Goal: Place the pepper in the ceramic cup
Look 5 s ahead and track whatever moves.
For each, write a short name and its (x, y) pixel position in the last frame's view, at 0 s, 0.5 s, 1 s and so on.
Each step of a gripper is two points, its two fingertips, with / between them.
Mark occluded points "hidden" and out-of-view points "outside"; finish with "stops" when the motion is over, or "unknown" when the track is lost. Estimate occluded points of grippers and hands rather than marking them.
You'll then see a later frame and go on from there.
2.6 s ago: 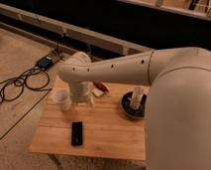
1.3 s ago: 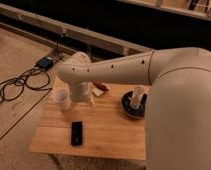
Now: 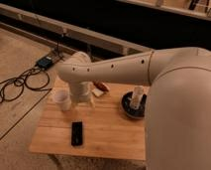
dark red pepper: (101, 86) (101, 86) (101, 86) (101, 86) (101, 86) (101, 86) (101, 86) (101, 86) (101, 86) (99, 85) (95, 84)
robot's right gripper: (75, 111)/(95, 109) (75, 111)/(95, 109) (83, 104)/(102, 101) (91, 96)/(108, 92) (93, 92)/(108, 86) (94, 89)/(108, 83) (93, 89)/(106, 83) (92, 89)/(104, 83) (94, 88)/(101, 84) (98, 85)/(98, 84) (93, 80)/(94, 80)

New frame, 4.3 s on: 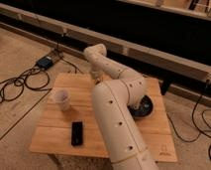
dark red pepper: (101, 86) (98, 84) (90, 84) (83, 85) (75, 85) (70, 85) (65, 85) (63, 88) (63, 91) (60, 90) (60, 91)
robot's right gripper: (97, 86)/(99, 85) (95, 82)/(96, 81) (88, 78)/(89, 78) (79, 78)/(80, 78) (72, 80)/(74, 79) (64, 81)/(65, 80) (60, 81)/(61, 80) (57, 83)/(58, 82) (57, 86)/(58, 85) (53, 85)/(54, 84) (50, 89)/(55, 84)

